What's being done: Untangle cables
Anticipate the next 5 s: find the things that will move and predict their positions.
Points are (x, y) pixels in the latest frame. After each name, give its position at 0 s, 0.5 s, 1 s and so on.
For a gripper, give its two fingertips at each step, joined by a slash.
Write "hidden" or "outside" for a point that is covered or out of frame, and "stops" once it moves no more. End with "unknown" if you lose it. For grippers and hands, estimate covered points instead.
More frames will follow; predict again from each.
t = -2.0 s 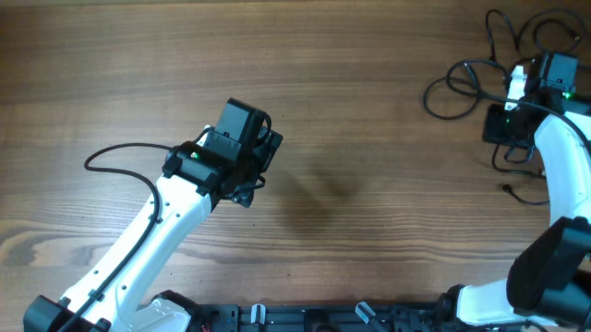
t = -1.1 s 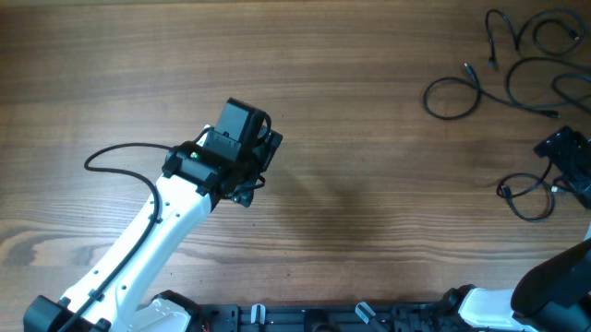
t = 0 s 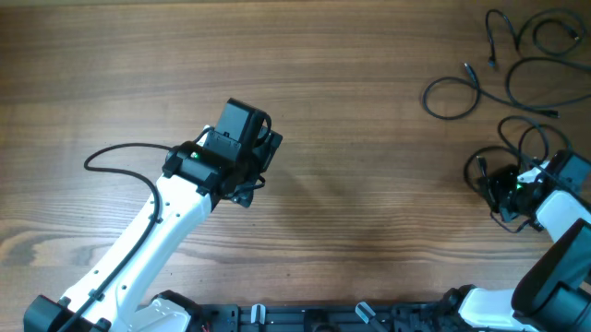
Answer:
black cable with white plug: (504, 181) (515, 168) (516, 162) (519, 157) (524, 153) stops
robot's right gripper: (479, 178)/(483, 188) (517, 143)/(537, 181) (501, 174)/(501, 174) (499, 153)/(510, 175) (503, 137)/(536, 171) (427, 171)/(470, 180) (425, 186)/(459, 213) (442, 180)/(476, 213) (422, 171)/(471, 170) (405, 180)/(452, 164) (399, 182)/(446, 162)

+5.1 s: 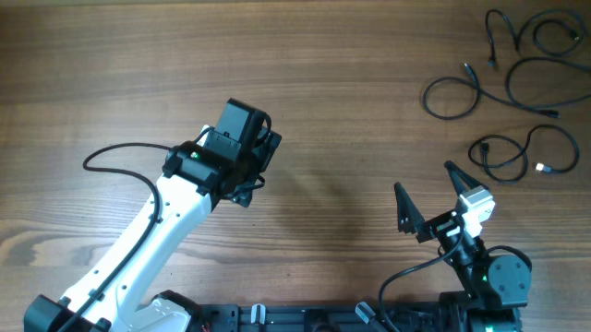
robot's left gripper: (249, 184)/(271, 141) (249, 184)/(271, 141) (249, 184)/(271, 141) (249, 184)/(271, 141) (249, 184)/(271, 141) (249, 184)/(271, 141) (249, 184)/(271, 141) (248, 183)/(269, 141) (236, 193)/(259, 151) (225, 171)/(262, 142) (204, 183)/(241, 164)
robot's right gripper: (397, 183)/(445, 163) (397, 182)/(443, 166) (413, 174)/(464, 165) (417, 173)/(468, 166) stops

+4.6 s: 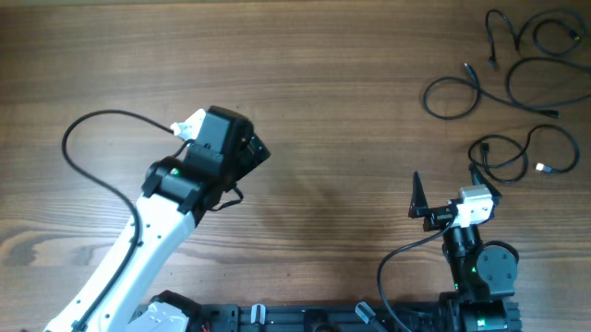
robot's left gripper: (219, 171)/(256, 143) (204, 183)/(242, 169) (207, 189)/(247, 197) (198, 188)/(239, 196) (178, 173)/(227, 183) (154, 176)/(205, 176) stops

